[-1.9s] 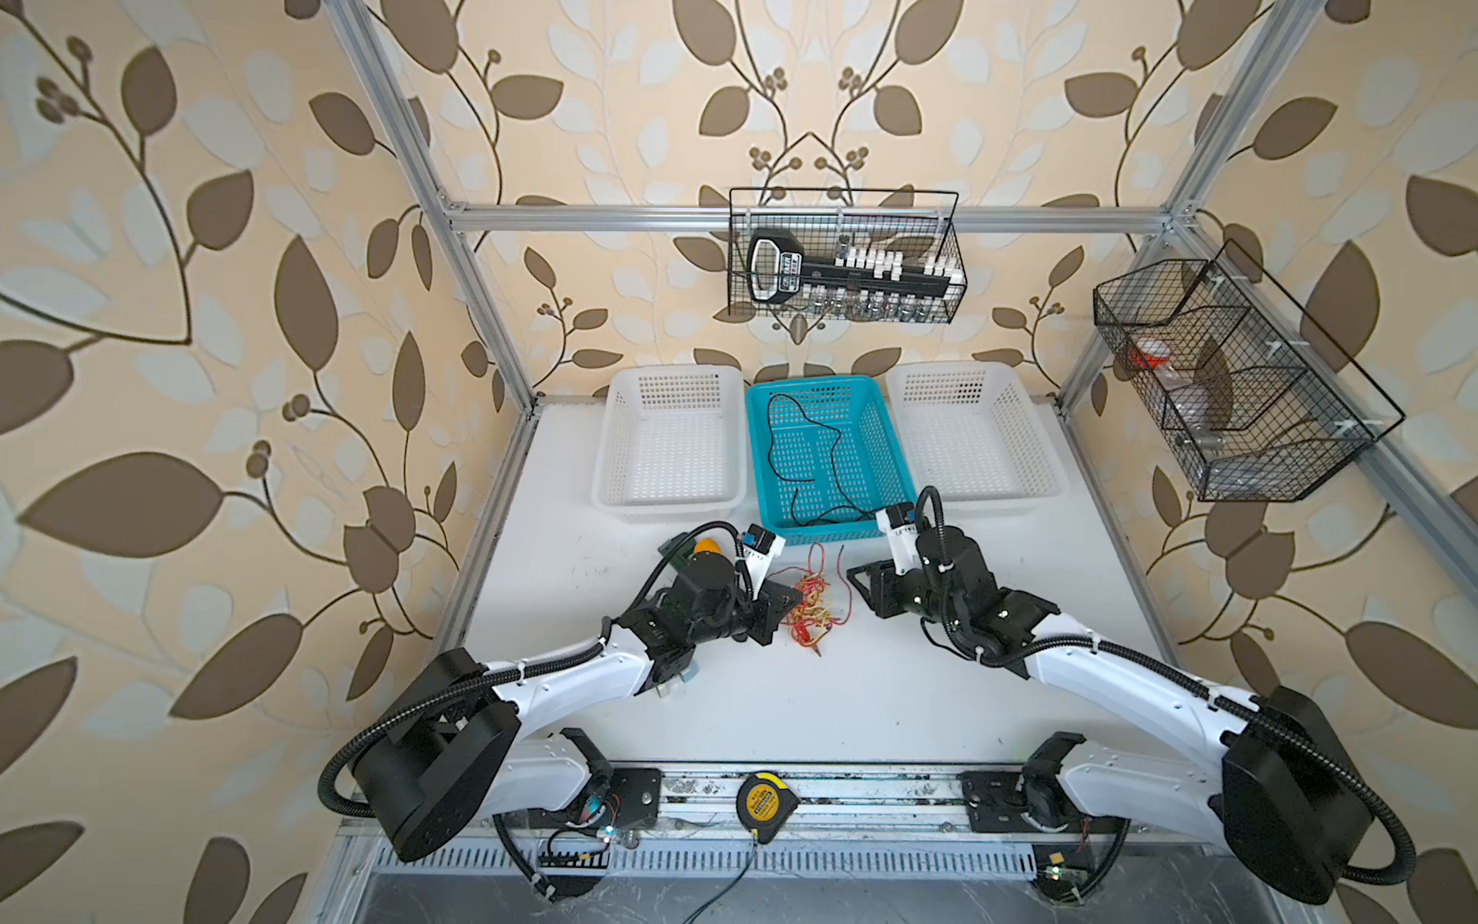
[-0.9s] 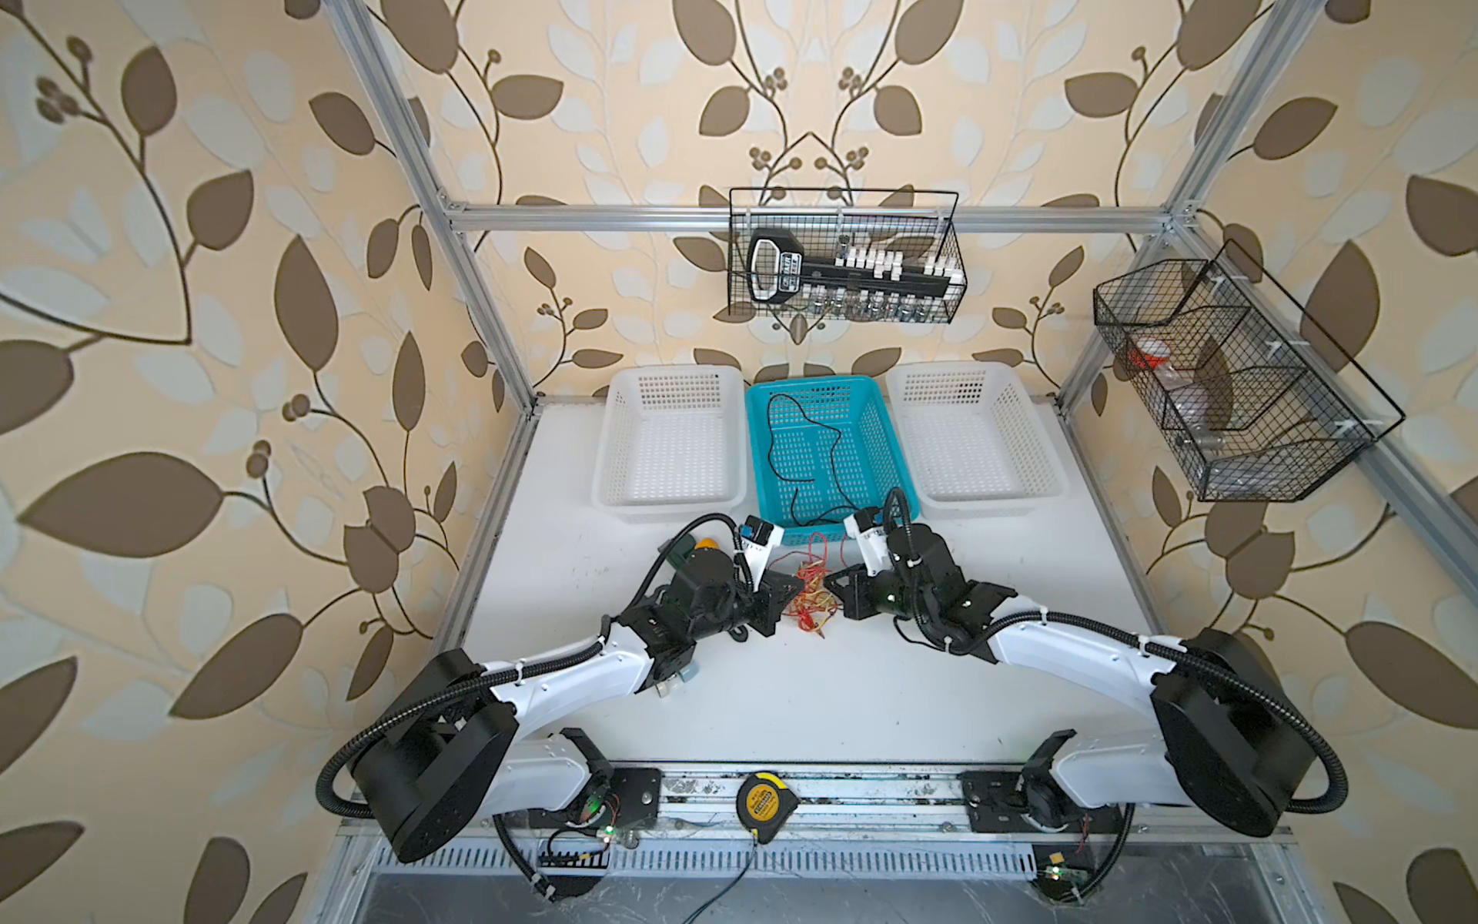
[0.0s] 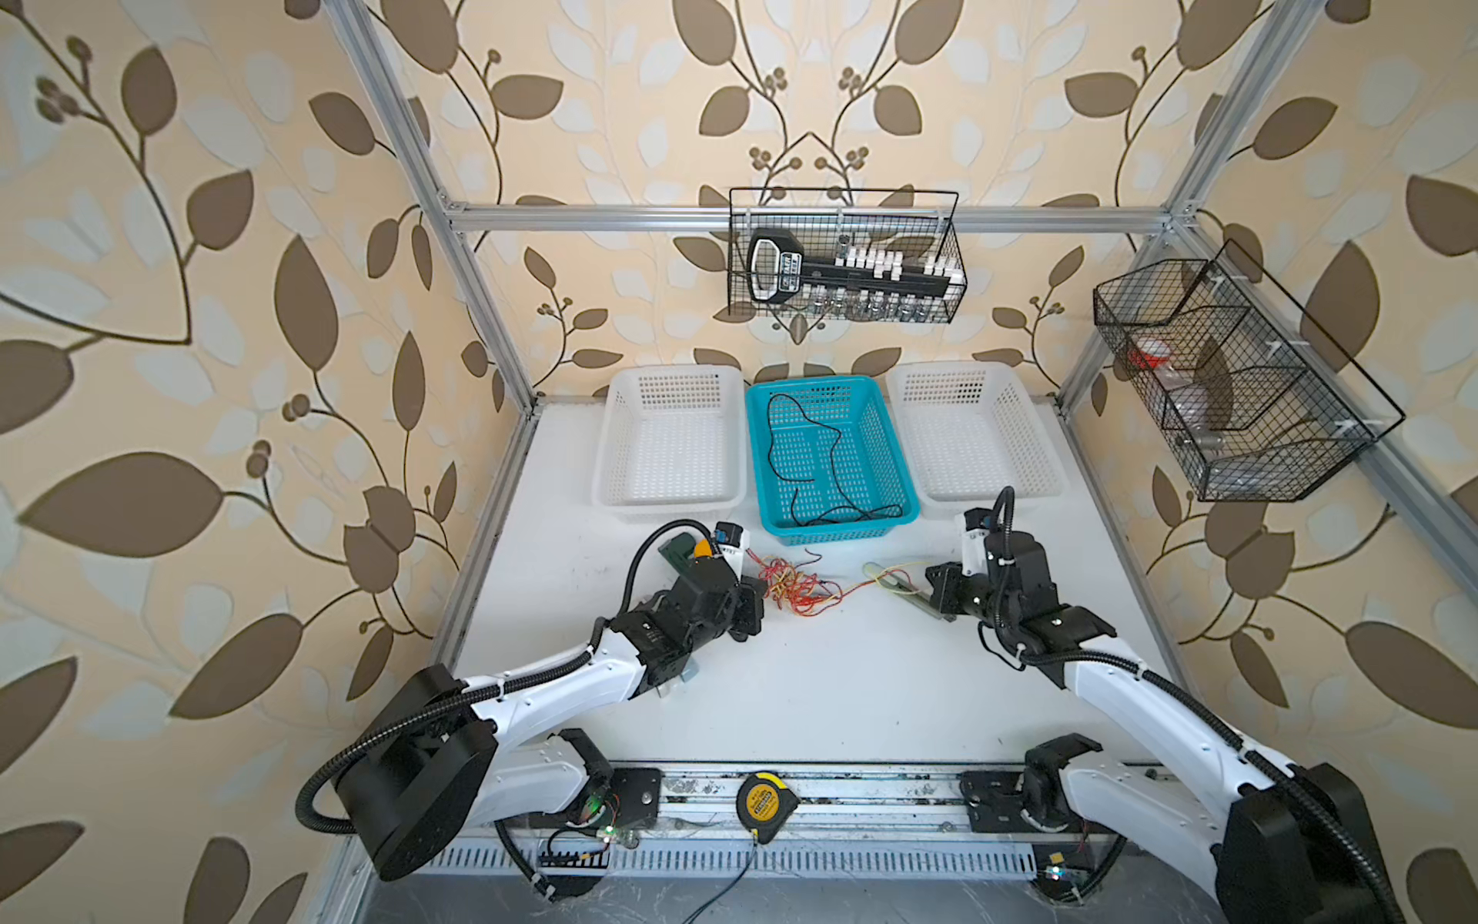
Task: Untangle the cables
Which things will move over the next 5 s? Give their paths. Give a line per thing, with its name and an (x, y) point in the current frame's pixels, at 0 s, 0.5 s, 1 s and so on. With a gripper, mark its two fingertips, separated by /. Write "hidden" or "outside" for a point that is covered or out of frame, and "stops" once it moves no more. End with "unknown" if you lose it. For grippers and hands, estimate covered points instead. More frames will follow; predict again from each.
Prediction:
red cable: (799, 587) (806, 582) (814, 580) (820, 594) (819, 599) (814, 602) (811, 604) (808, 606) (808, 608) (814, 609) (820, 611)
left gripper: (764, 582)/(764, 589) (769, 578)/(769, 585) (775, 574)/(775, 581) (786, 584)/(784, 591) (795, 580)/(792, 587) (797, 580)/(794, 593) (798, 581)/(793, 604) (789, 575)/(781, 603) (778, 571)/(767, 608) (800, 594)/(789, 627) (808, 600)/(796, 632)
right gripper: (926, 571)/(928, 577) (955, 579)/(955, 587) (986, 588)/(983, 598) (964, 585)/(962, 594) (940, 585)/(940, 594) (938, 573)/(938, 583) (937, 563)/(938, 572) (935, 552)/(938, 561) (934, 540)/(936, 549) stops

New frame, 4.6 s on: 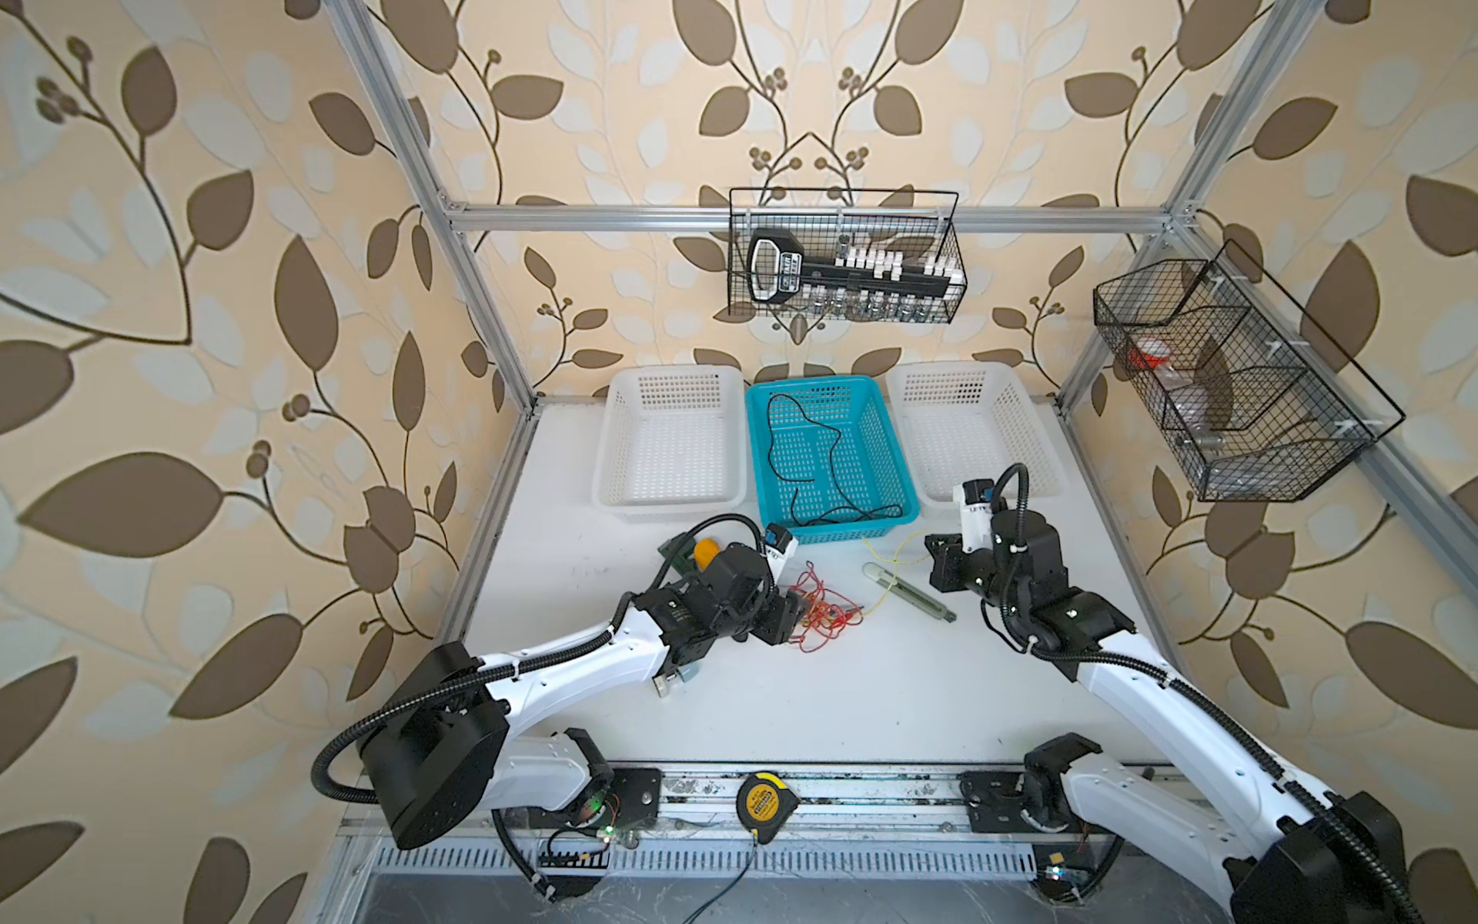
yellow cable: (838, 605) (840, 607) (843, 610) (851, 589) (859, 578) (849, 589) (842, 596) (827, 608) (812, 606) stops
left gripper: (806, 598)/(794, 631) (808, 600)/(797, 633) (810, 601)/(803, 621) (792, 588)/(788, 600) (772, 586)/(769, 594) (766, 592)/(763, 599) (772, 599)/(770, 606) (780, 595)/(777, 602) (787, 586)/(784, 593) stops
right gripper: (924, 538)/(928, 547) (924, 538)/(928, 547) (930, 536)/(932, 545) (970, 561)/(968, 570) (993, 576)/(989, 585) (979, 568)/(981, 587) (951, 559)/(961, 591) (867, 561)/(890, 593) (818, 585)/(840, 612) (808, 589)/(827, 612) (799, 587)/(815, 608)

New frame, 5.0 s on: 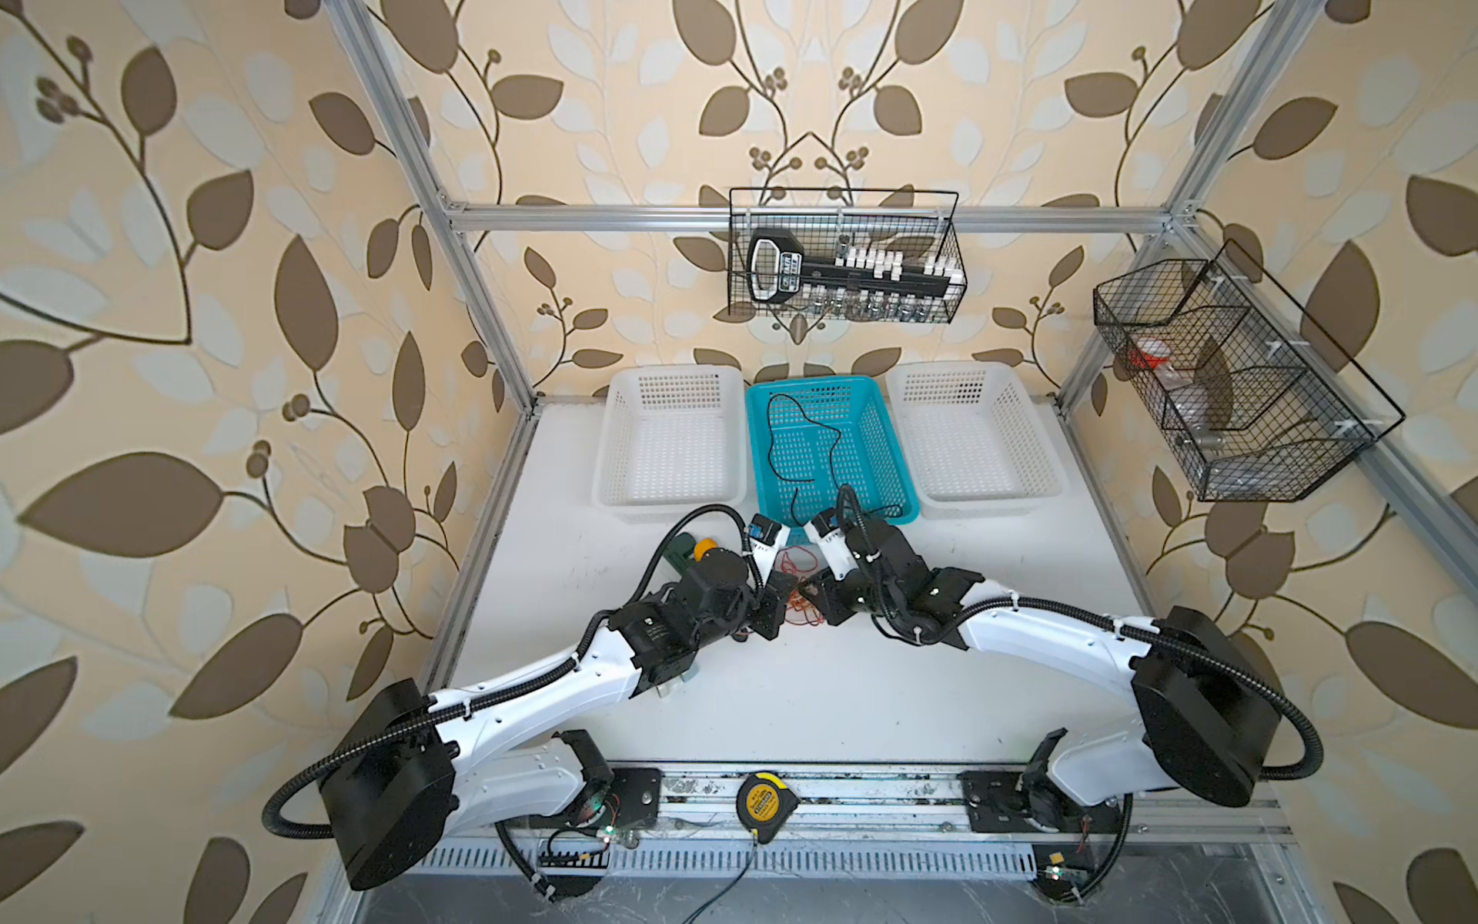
red cable: (801, 596) (801, 594) (799, 594) (794, 592) (790, 591) (786, 593) (785, 594) (795, 592) (806, 591) (820, 595) (831, 600)
left gripper: (794, 577)/(792, 584) (790, 571)/(787, 578) (783, 571)/(781, 577) (778, 571)/(776, 577) (780, 571)/(778, 577) (781, 571)/(778, 577) (781, 571)/(778, 577) (772, 569)/(772, 576) (773, 568)/(773, 575) (769, 577)/(769, 584) (766, 587)/(766, 594)
right gripper: (799, 587)/(815, 608) (813, 578)/(822, 591) (801, 579)/(815, 598) (786, 589)/(806, 611) (783, 596)/(800, 614) (779, 600)/(792, 613) (780, 599)/(786, 607) (824, 581)/(827, 590) (857, 563)/(859, 572) (925, 557)/(925, 566) (987, 555)/(985, 564)

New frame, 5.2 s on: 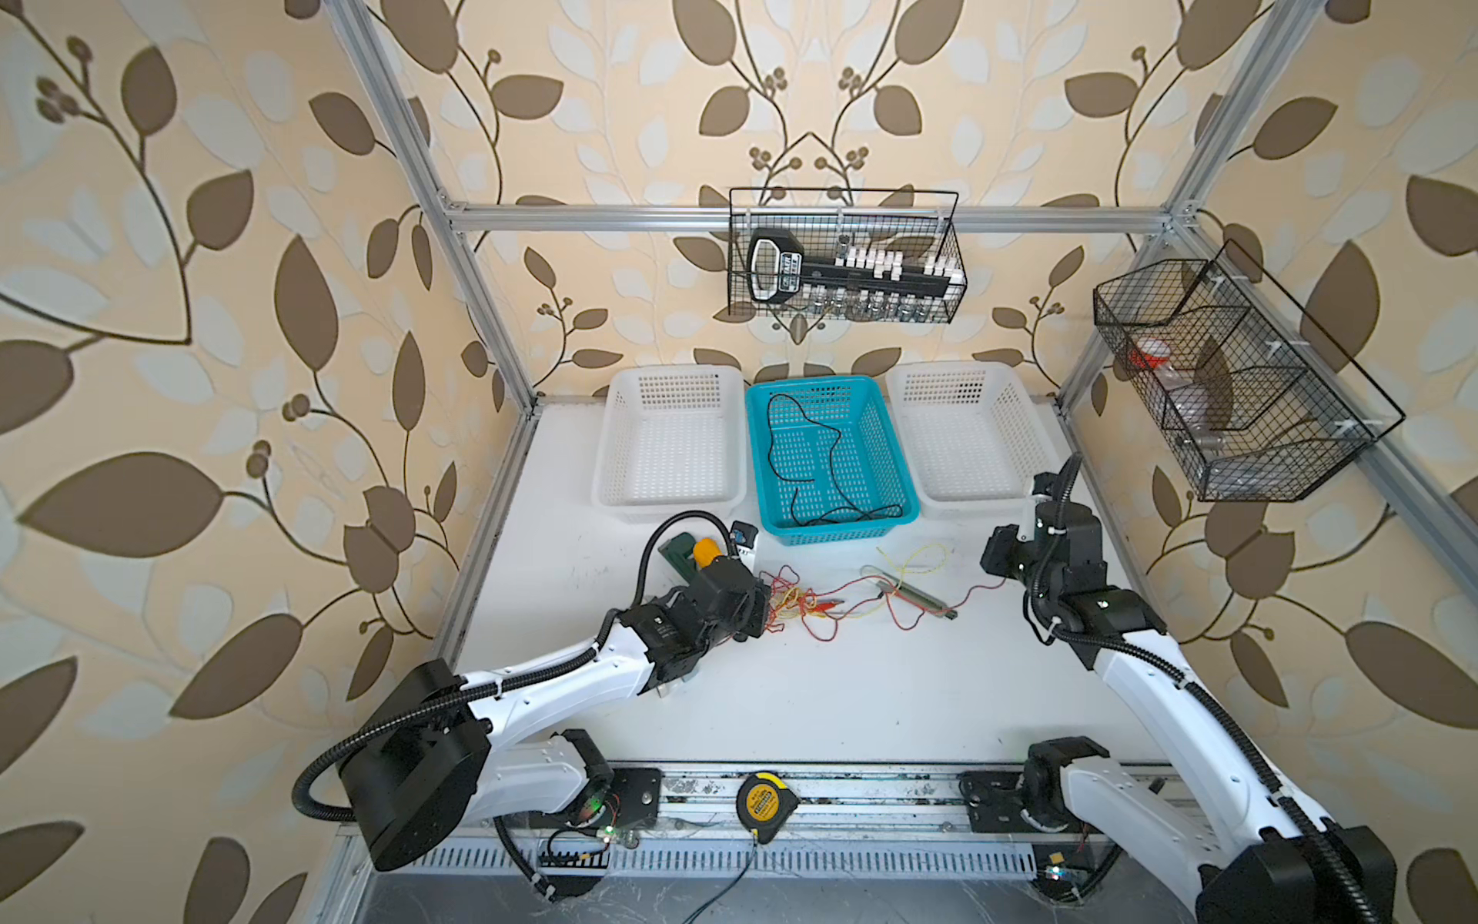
red cable: (831, 603) (831, 605) (831, 603) (827, 603) (827, 603) (841, 573) (850, 564) (850, 566) (836, 587) stops
left gripper: (769, 587)/(769, 594) (778, 582)/(778, 589) (783, 584)/(781, 591) (783, 584)/(781, 591) (783, 584)/(781, 591) (776, 587)/(776, 594) (769, 584)/(769, 591) (762, 582)/(762, 589) (771, 584)/(764, 605) (787, 577)/(774, 610) (845, 589)/(822, 624)
right gripper: (984, 557)/(982, 566) (956, 538)/(956, 573) (891, 566)/(910, 598) (864, 594)/(882, 621) (880, 598)/(884, 612) (945, 529)/(947, 538) (1007, 538)/(1002, 547) (1021, 541)/(1016, 550) (965, 527)/(966, 536) (935, 524)/(938, 534) (926, 515)/(928, 524)

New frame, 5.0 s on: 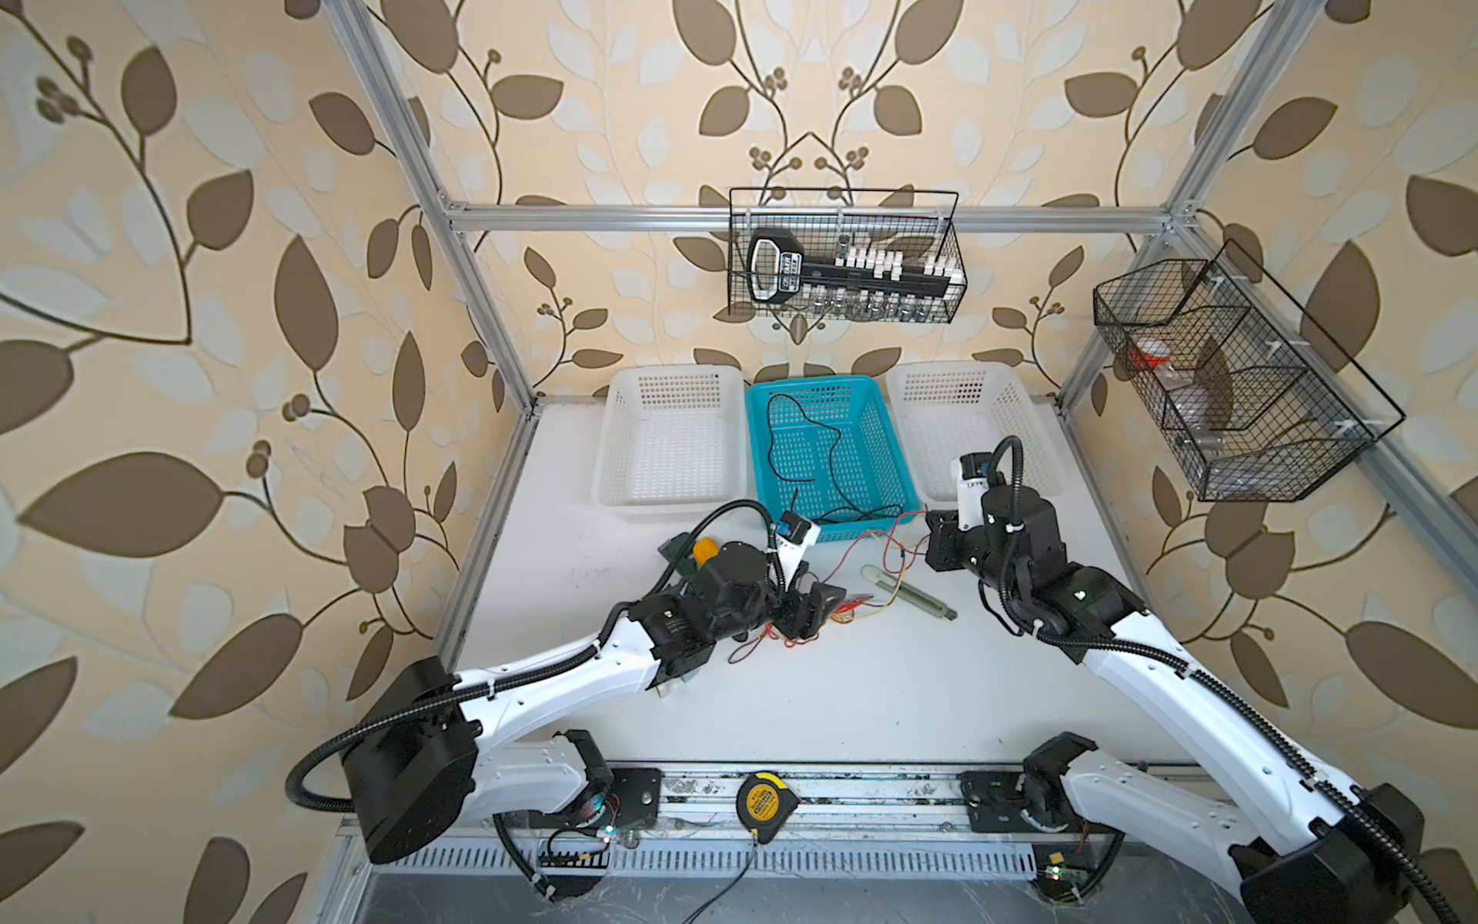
red cable: (841, 596) (847, 596) (850, 594) (850, 589) (850, 582) (828, 592) (816, 596) (806, 597) (791, 598) stops
yellow cable: (836, 601) (843, 601) (843, 601) (841, 597) (838, 591) (817, 601) (803, 605) (793, 604) stops
left gripper: (845, 589)/(822, 624) (898, 608)/(873, 638) (901, 591)/(887, 619) (885, 589)/(876, 604) (859, 584)/(854, 591) (813, 578)/(810, 585) (786, 568)/(784, 575) (772, 561)/(770, 568) (758, 557)/(756, 564) (761, 557)/(759, 564) (775, 559)/(773, 566)
right gripper: (926, 515)/(928, 524) (926, 513)/(928, 522) (926, 508)/(928, 517) (940, 506)/(940, 515) (963, 501)/(961, 511) (975, 506)/(972, 517) (981, 510)/(978, 520) (980, 512)/(978, 522) (957, 519)/(959, 534) (906, 533)/(917, 556) (856, 553)/(876, 578)

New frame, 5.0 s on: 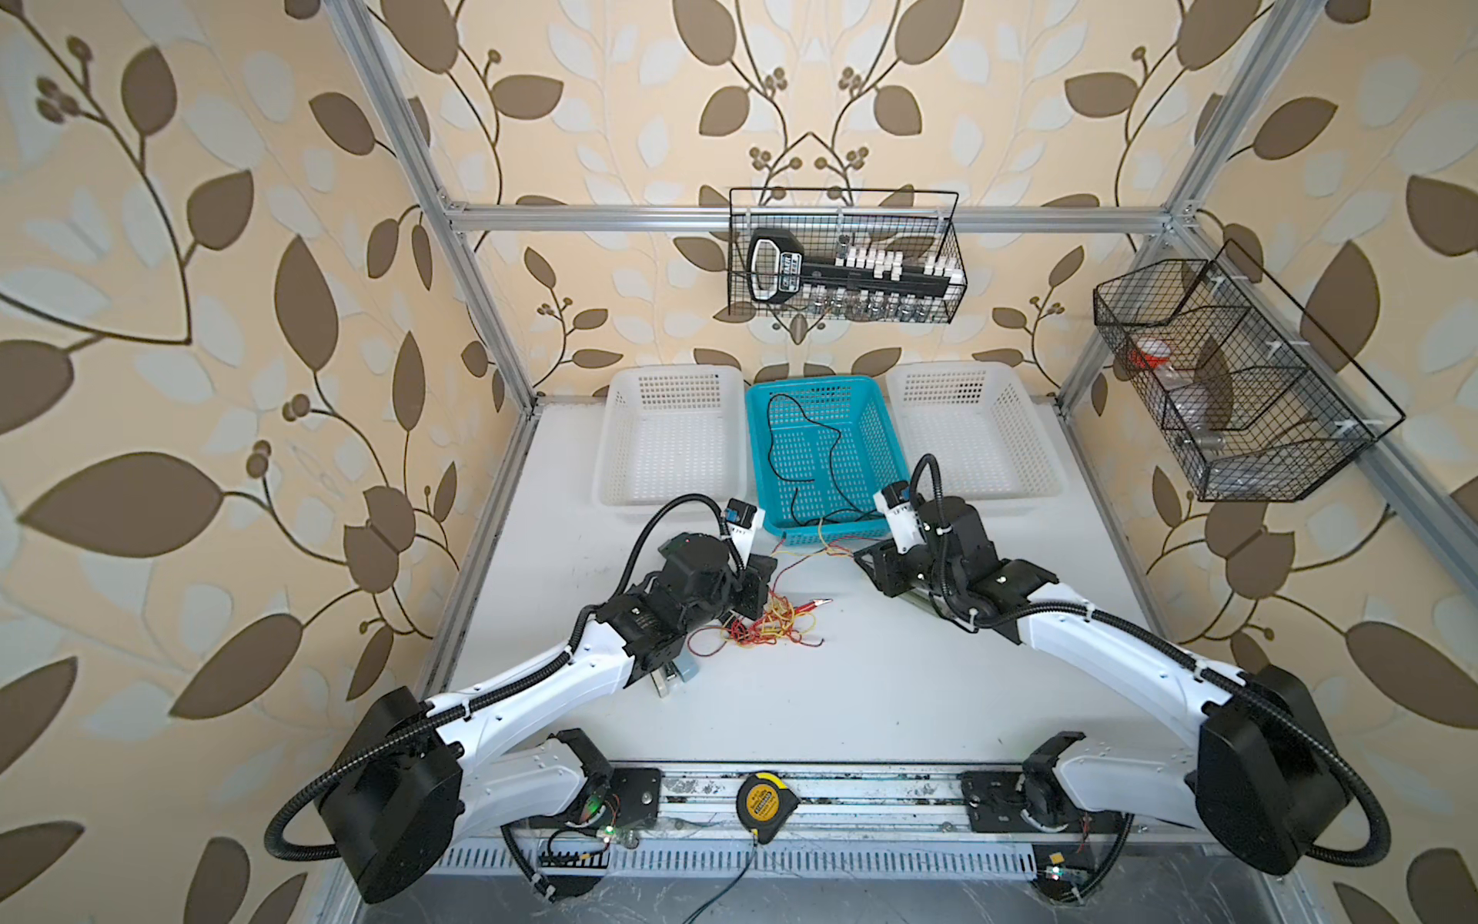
red cable: (783, 608) (778, 608) (774, 603) (775, 595) (778, 600) (778, 607) (779, 604) (791, 589) (792, 581) (820, 556) (820, 566)
yellow cable: (783, 610) (781, 608) (781, 601) (780, 590) (782, 597) (779, 608) (781, 603) (791, 587) (792, 580) (826, 544) (821, 556)
left gripper: (776, 559)/(774, 566) (792, 552)/(790, 559) (790, 547)/(787, 554) (782, 540)/(780, 547) (789, 548)/(786, 555) (794, 558)/(791, 565) (795, 546)/(793, 553) (799, 533)/(796, 540) (801, 527)/(799, 534) (811, 553)/(795, 582) (809, 565)/(790, 595)
right gripper: (852, 554)/(873, 580) (829, 554)/(838, 568) (857, 536)/(859, 547) (869, 534)/(880, 553) (849, 536)/(877, 569) (836, 536)/(865, 570) (820, 556)/(848, 586) (810, 587)/(831, 611) (808, 583)/(819, 596) (842, 552)/(846, 562) (838, 563)/(840, 573)

